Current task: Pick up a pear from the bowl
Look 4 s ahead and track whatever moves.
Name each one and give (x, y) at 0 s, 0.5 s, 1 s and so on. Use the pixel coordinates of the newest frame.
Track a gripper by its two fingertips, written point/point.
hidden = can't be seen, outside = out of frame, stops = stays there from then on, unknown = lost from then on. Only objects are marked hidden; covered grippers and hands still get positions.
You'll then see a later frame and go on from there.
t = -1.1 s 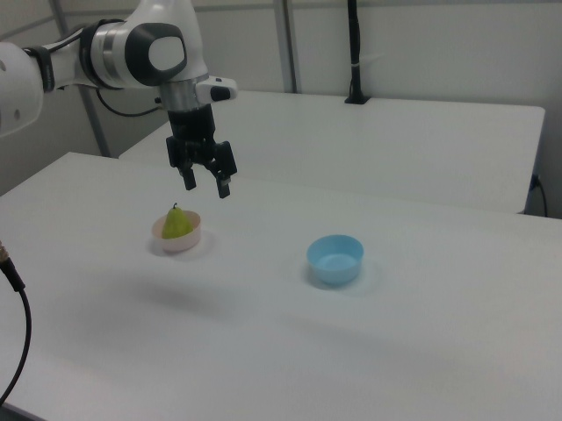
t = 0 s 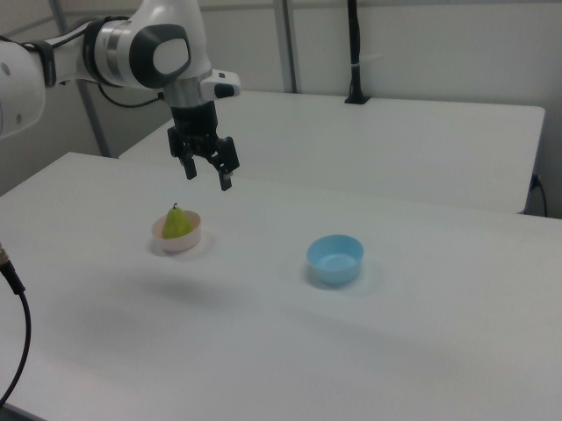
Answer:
green pear: (177, 225) (177, 225) (176, 225) (174, 226) (184, 215) (201, 198) (217, 183) (237, 213) (257, 244)
gripper: (226, 188)/(194, 179) (204, 188)/(171, 182) (179, 213)/(147, 209) (187, 229)/(159, 226) (187, 234)/(166, 231) (189, 194)/(168, 192) (230, 188)/(209, 184) (267, 218)/(245, 213) (272, 249)/(249, 244)

